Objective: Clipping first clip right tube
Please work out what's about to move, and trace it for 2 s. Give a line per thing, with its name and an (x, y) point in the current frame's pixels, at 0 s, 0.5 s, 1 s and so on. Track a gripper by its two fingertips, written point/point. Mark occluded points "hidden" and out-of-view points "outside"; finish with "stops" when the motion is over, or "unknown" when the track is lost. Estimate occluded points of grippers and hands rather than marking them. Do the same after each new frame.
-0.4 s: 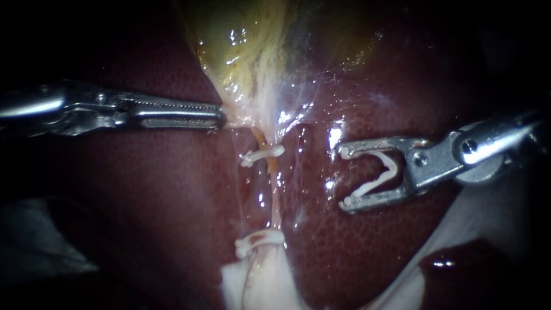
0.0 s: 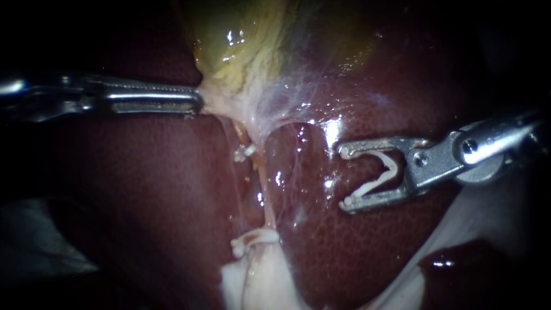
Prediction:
white surgical clip: (372, 176) (364, 178) (321, 194) (289, 207) (265, 218)
gallbladder with attached tubes: (251, 73) (238, 67) stops
left gripper: (203, 96)/(201, 109) (178, 78)/(175, 91) (184, 82)/(180, 96) stops
right gripper: (338, 149)/(341, 207) (331, 152)/(333, 209) (294, 171)/(288, 222) (264, 186)/(256, 233) (240, 200)/(232, 242)

